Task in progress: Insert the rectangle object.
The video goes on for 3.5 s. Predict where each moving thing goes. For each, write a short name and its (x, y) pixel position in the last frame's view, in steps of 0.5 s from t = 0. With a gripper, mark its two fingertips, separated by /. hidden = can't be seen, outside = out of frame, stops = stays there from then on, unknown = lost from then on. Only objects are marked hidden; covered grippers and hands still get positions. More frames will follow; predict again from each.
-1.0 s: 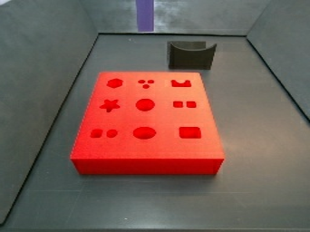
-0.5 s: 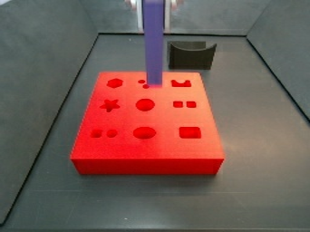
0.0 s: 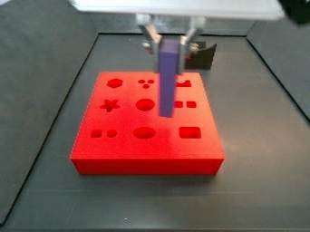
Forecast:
purple rectangular peg: (168, 78) (171, 84) (182, 91) (193, 98) (198, 103) (200, 109) (198, 116) (196, 122)
robot gripper: (157, 72)/(180, 74) (159, 76)/(181, 81) (173, 83)/(192, 90) (187, 90)/(201, 98) (195, 95)/(204, 105) (200, 100)/(205, 112) (198, 108)/(202, 120) (197, 116)/(199, 128)

